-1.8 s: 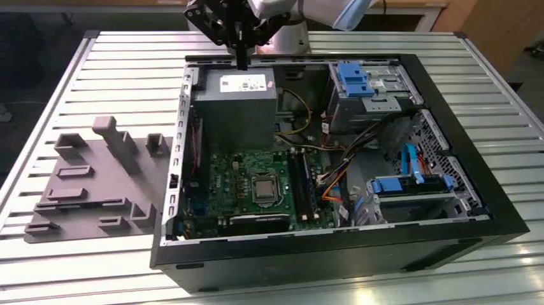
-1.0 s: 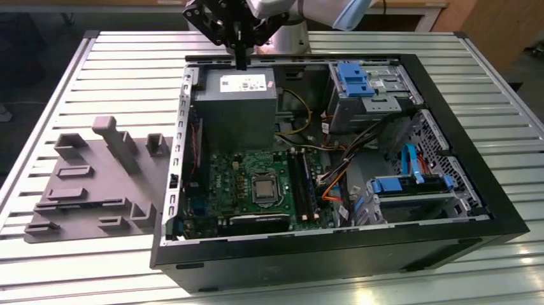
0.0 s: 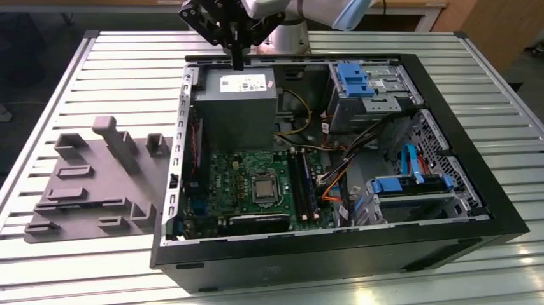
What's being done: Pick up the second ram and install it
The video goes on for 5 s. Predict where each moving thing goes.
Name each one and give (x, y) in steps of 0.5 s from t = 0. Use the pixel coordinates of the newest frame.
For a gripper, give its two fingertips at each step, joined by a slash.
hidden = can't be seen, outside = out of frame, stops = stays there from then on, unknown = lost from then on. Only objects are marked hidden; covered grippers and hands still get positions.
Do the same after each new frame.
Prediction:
gripper: (239, 68)/(238, 68) (238, 68)/(237, 68) (236, 68)/(236, 68) (235, 68)/(234, 68) (233, 68)/(233, 68) (231, 68)/(231, 68) (230, 68)/(230, 68) (228, 68)/(228, 68) (227, 69)/(226, 69) stops

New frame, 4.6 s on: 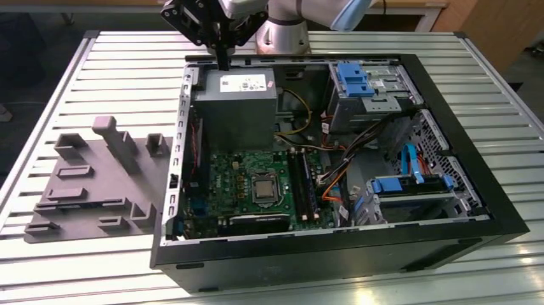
gripper: (225, 69)/(224, 69) (223, 69)/(222, 69) (220, 69)/(220, 69) (218, 69)/(218, 69) (216, 69)/(216, 69) (214, 69)/(214, 69) (212, 69)/(211, 69) (209, 69)/(209, 69) (207, 69)/(206, 69) (204, 69)/(203, 69) (201, 69)/(200, 69)

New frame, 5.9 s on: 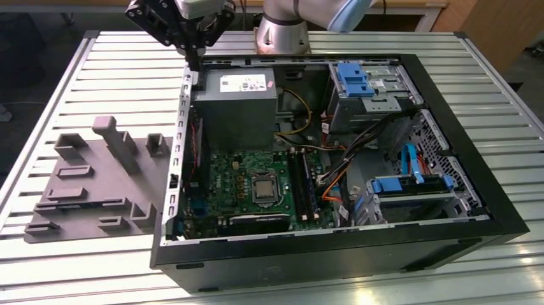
gripper: (196, 69)/(196, 69) (193, 69)/(193, 69) (189, 70)/(189, 70) (186, 70)/(185, 70) (181, 70)/(181, 70) (176, 70)/(176, 70) (172, 70)/(172, 70) (168, 70)/(168, 70) (166, 70)/(165, 70) stops

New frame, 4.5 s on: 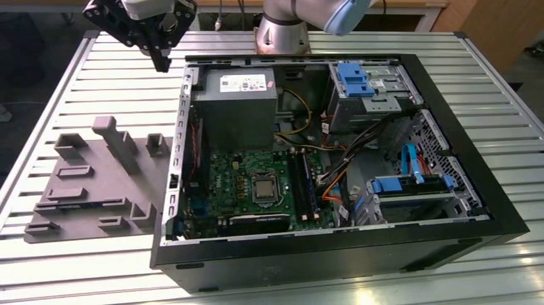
gripper: (164, 70)/(163, 70) (162, 70)/(161, 70) (160, 71)/(159, 71) (158, 71)/(157, 71) (156, 71)/(156, 71) (154, 71)/(153, 71) (151, 72)/(150, 72) (147, 72)/(146, 72) (143, 73)/(143, 73) (139, 74)/(138, 74) (134, 75)/(134, 75)

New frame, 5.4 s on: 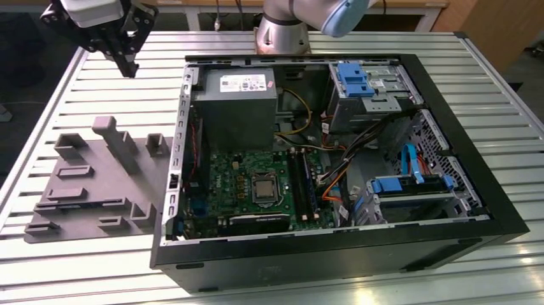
gripper: (131, 76)/(131, 76) (127, 76)/(127, 76) (123, 77)/(123, 77) (119, 77)/(119, 77) (116, 78)/(116, 78) (114, 79)/(113, 79) (112, 80)/(111, 80) (109, 81)/(109, 81) (106, 82)/(105, 82) (101, 83)/(101, 83) (96, 84)/(96, 84)

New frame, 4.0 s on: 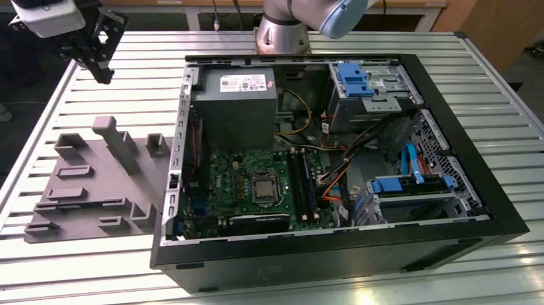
gripper: (106, 82)/(105, 82) (101, 83)/(101, 83) (96, 84)/(96, 84) (91, 85)/(91, 85) (86, 85)/(85, 85) (82, 86)/(81, 86) (78, 88)/(78, 88) (76, 92)/(76, 92) (75, 96)/(75, 96) (74, 100)/(74, 100) (74, 104)/(73, 104)

